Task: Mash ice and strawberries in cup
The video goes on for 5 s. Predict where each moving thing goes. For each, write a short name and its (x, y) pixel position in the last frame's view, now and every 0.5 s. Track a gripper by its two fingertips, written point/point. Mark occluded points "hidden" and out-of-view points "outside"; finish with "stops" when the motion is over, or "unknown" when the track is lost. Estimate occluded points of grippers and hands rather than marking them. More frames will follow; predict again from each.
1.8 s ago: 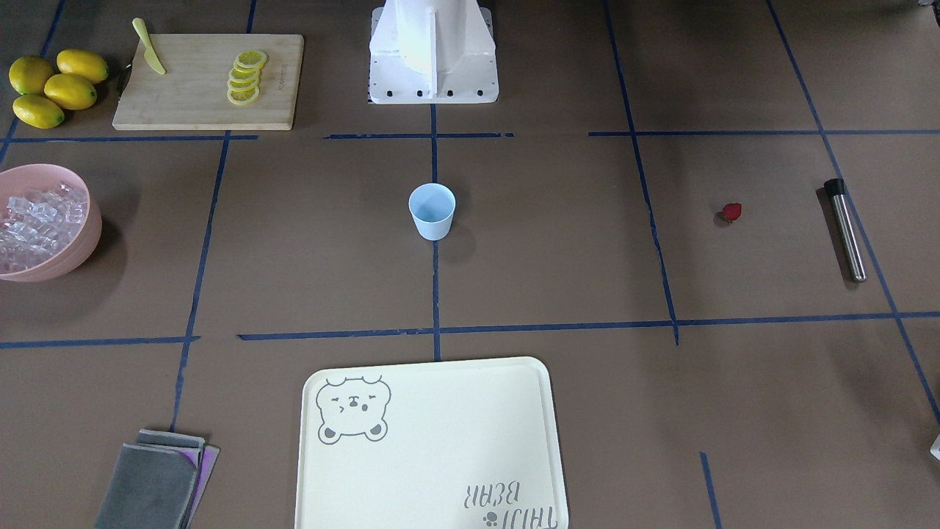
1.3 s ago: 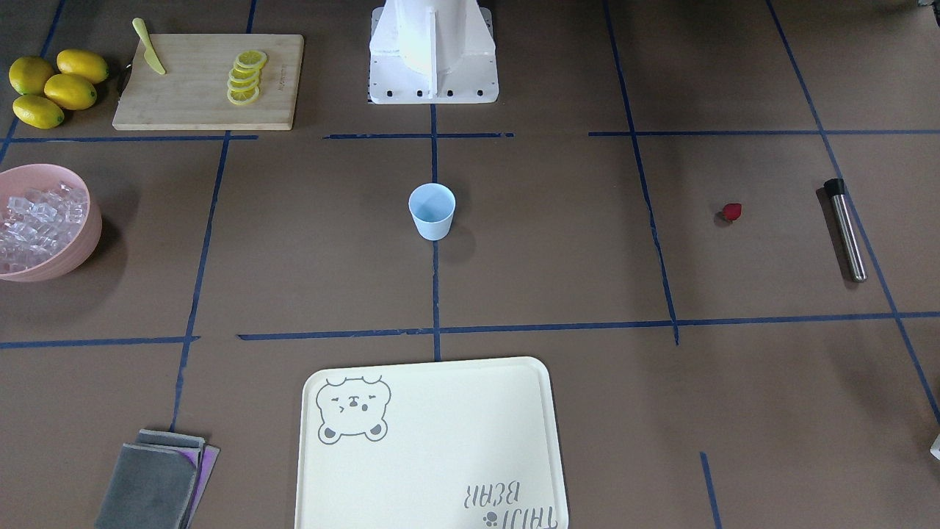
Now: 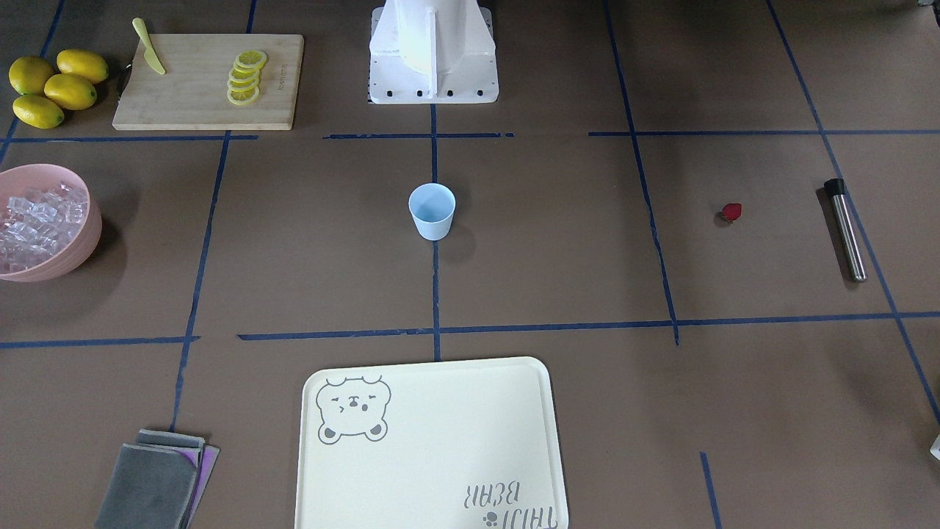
robot's right gripper: outside outside outside outside (0, 189)/outside (15, 191)/outside (24, 198)/outside (33, 198)/outside stops

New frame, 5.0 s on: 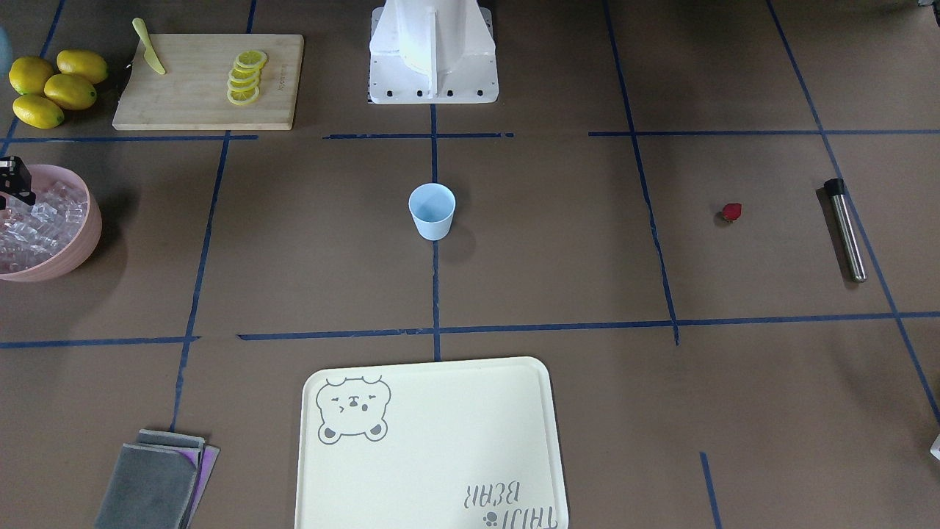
clear ice cube: (18, 204) (15, 204) (56, 205) (104, 205) (160, 205) (317, 196) (410, 191) hidden hidden hidden hidden
robot's right gripper: (34, 201)/(6, 205) (27, 201)/(12, 203) outside outside (177, 201)/(159, 203) (357, 184)/(341, 185) (433, 192)/(418, 193) (442, 190)/(428, 192) (449, 187)/(422, 190) (457, 184)/(403, 190) (385, 197)/(322, 200)

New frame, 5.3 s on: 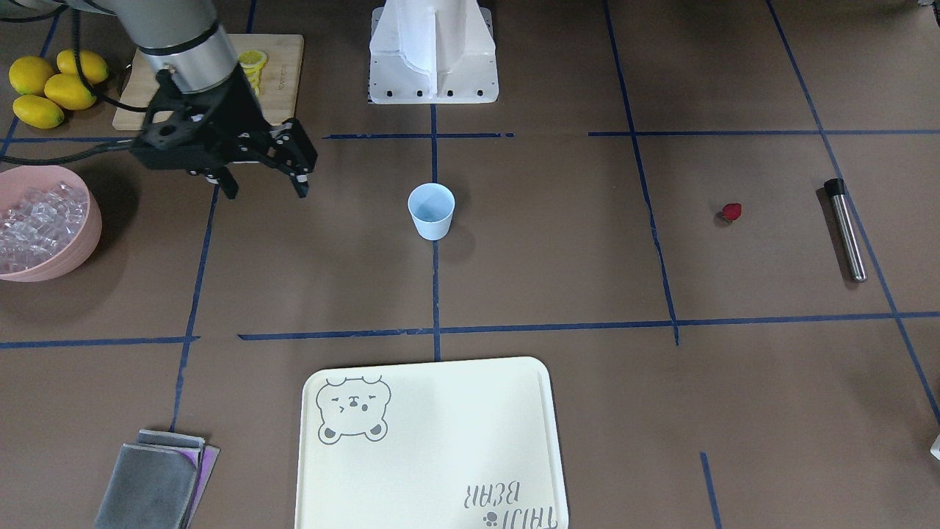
robot's right gripper: (300, 195)/(236, 196) (170, 190)/(102, 188) (91, 180)/(28, 183) (54, 185)/outside (44, 196)/outside (47, 210)/outside (65, 212)/(13, 215) (73, 205)/(24, 208) (71, 208)/(24, 210) (68, 209)/(29, 211) (65, 210)/(33, 211)

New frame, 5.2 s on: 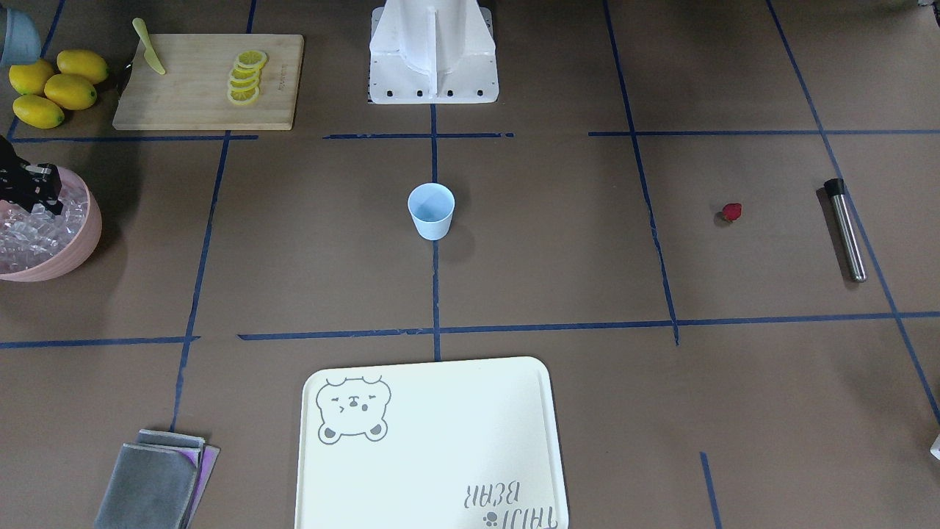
clear ice cube: (44, 212) (59, 206) (74, 200) (153, 192) (300, 181) (367, 185) (413, 191) hidden hidden hidden hidden
robot's right gripper: (61, 211)/(38, 212) (49, 197)/(36, 198) (69, 189)/(56, 190) (189, 200)/(174, 202) (314, 178)/(300, 180) (397, 181)/(384, 183) (439, 189)/(426, 190) (441, 190)/(428, 191) (451, 188)/(416, 190) (459, 183)/(405, 187) (402, 174)/(344, 178)

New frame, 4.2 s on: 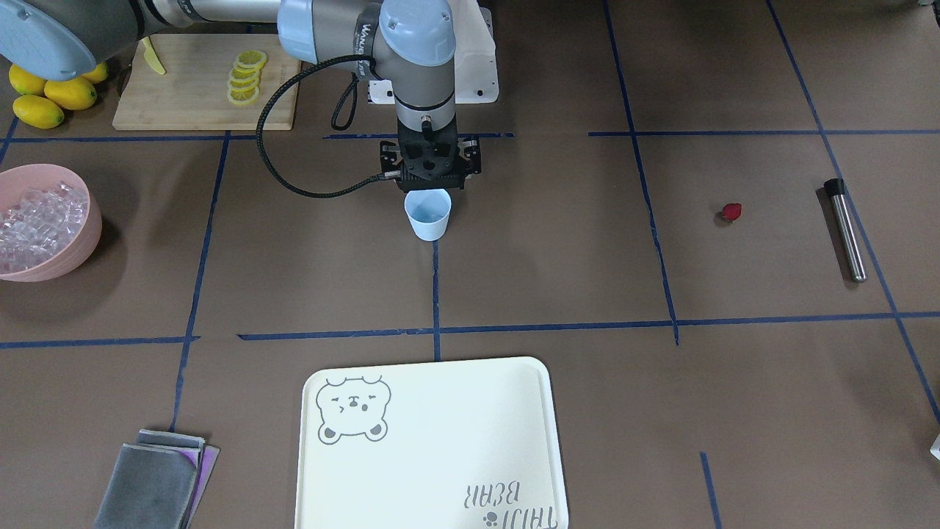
robot's right gripper: (458, 185)/(409, 188) (448, 182)/(393, 186) (365, 165)/(305, 170) (253, 164)/(188, 167) (137, 180)/(70, 187) (67, 202)/outside (50, 210)/outside (45, 219)/outside (42, 224)/outside (46, 234)/outside (45, 232)/outside

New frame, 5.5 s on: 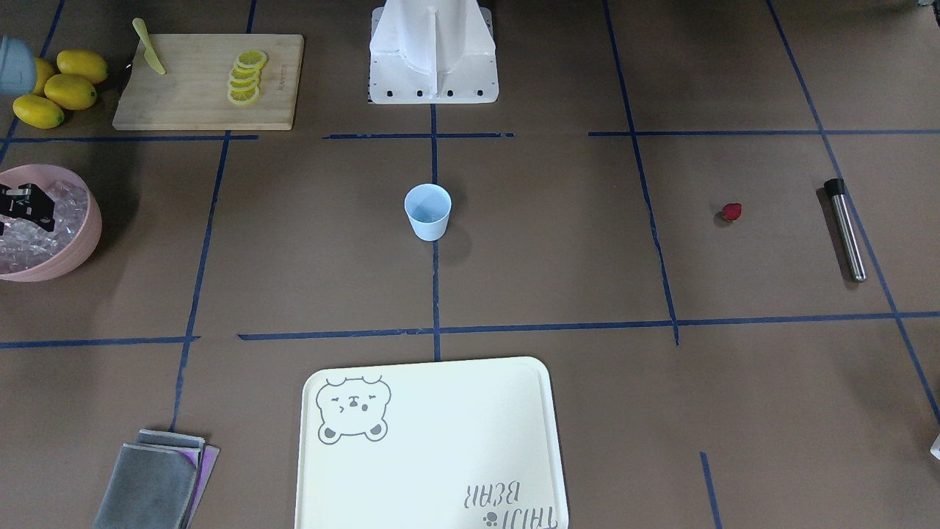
clear ice cube: (23, 234) (23, 234) (23, 234) (9, 230) (72, 221) (180, 210) (289, 199) (353, 194) (383, 195) (412, 195) (427, 195)
robot's right gripper: (51, 227)/(5, 231) (50, 227)/(6, 231) (44, 229)/(11, 232) (18, 231)/(3, 232) (22, 211)/(6, 213) (147, 216)/(131, 218) (298, 198)/(284, 200) (384, 189)/(371, 191) (416, 191)/(403, 192) (433, 191)/(420, 192) (434, 193)/(421, 194)

